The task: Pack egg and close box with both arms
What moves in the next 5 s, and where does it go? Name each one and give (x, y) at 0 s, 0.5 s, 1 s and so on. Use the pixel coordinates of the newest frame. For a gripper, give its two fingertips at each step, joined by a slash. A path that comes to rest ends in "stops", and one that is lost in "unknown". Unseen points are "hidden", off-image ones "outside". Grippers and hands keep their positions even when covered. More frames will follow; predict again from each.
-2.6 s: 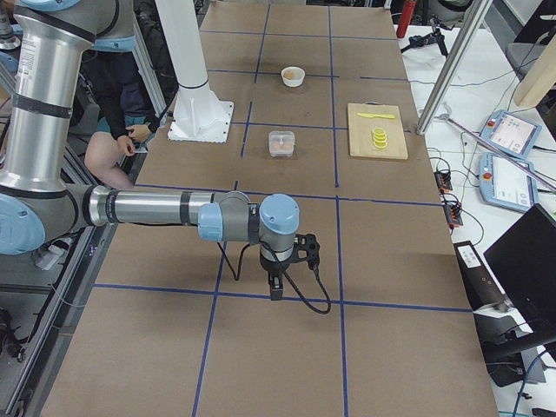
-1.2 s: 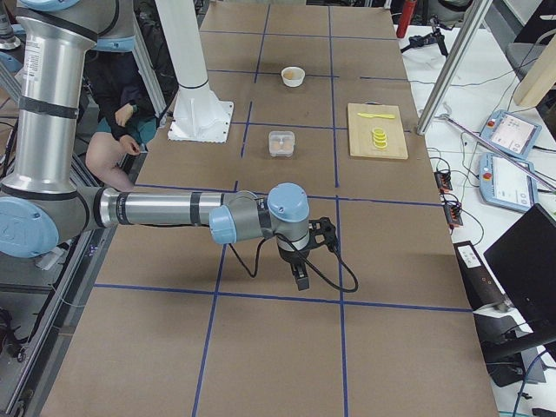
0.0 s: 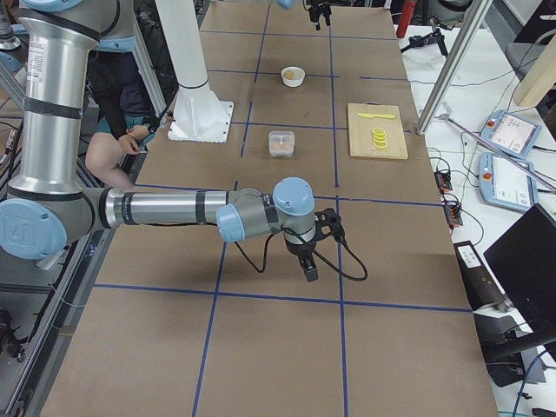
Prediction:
robot's left gripper: (327, 30)/(317, 34) (312, 49)/(307, 53) (302, 59)/(302, 64) (293, 72)/(295, 76) (291, 72)/(293, 77) (290, 72)/(292, 78) (290, 74)/(291, 79) (290, 74)/(291, 80) (291, 74)/(291, 81) stops

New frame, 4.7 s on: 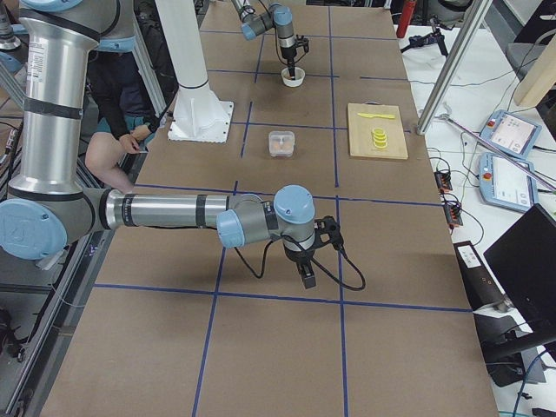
brown egg: (289, 76) (289, 76) (289, 76) (289, 77) (289, 77) (291, 76) (296, 73) (293, 78) (285, 94) (282, 106) (279, 117)
robot's left gripper: (292, 78)/(293, 84) (292, 78)/(291, 85) (289, 80)/(288, 87) (288, 80)/(287, 87) (289, 80)/(288, 86) (296, 73)/(295, 79) (300, 70)/(299, 74) (302, 82)/(301, 82) (285, 101)/(282, 97) (283, 114)/(280, 110) (284, 124)/(281, 120)

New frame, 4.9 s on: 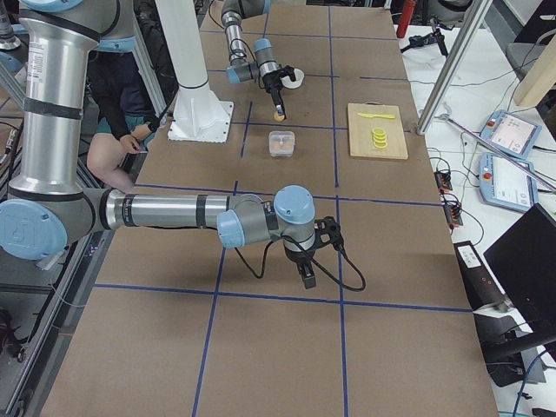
brown egg: (279, 116) (278, 120) (277, 124) (276, 129) (276, 130) (275, 130) (275, 130) (275, 130) (275, 130) (276, 134) (276, 138)
robot's left gripper: (284, 122)/(281, 118) (286, 130)/(283, 127) (283, 133)/(280, 131) stops

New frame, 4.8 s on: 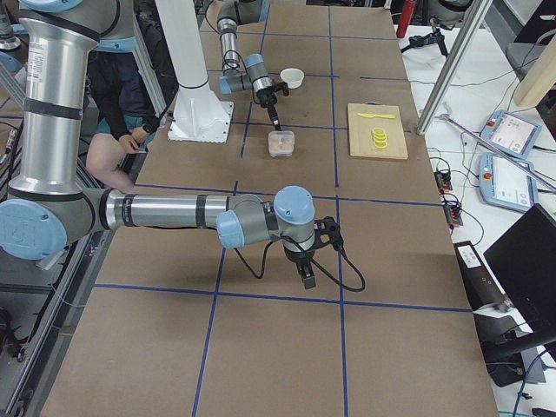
robot's left gripper: (279, 136)/(278, 133) (279, 134)/(278, 131) (283, 124)/(280, 122) (294, 99)/(291, 102) (319, 57)/(314, 64) (334, 17)/(326, 26) outside/(324, 1) outside stops
robot's right gripper: (298, 257)/(308, 284) (298, 257)/(308, 284) (298, 256)/(308, 284) (298, 256)/(308, 284) (302, 249)/(309, 277) (305, 240)/(311, 268) (304, 229)/(310, 256) (302, 196)/(306, 220) (291, 163)/(293, 183) (282, 130)/(282, 148) (283, 108)/(282, 127)

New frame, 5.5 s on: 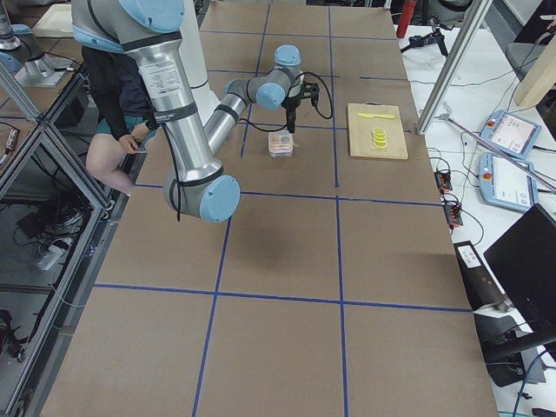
robot's left gripper: outside outside outside stops
robot's right gripper: (292, 117)/(292, 134) (307, 134)/(311, 151) (317, 181)/(326, 200) (301, 231)/(304, 255) (286, 254)/(286, 283) (276, 265)/(274, 294) (272, 268)/(270, 298) stops

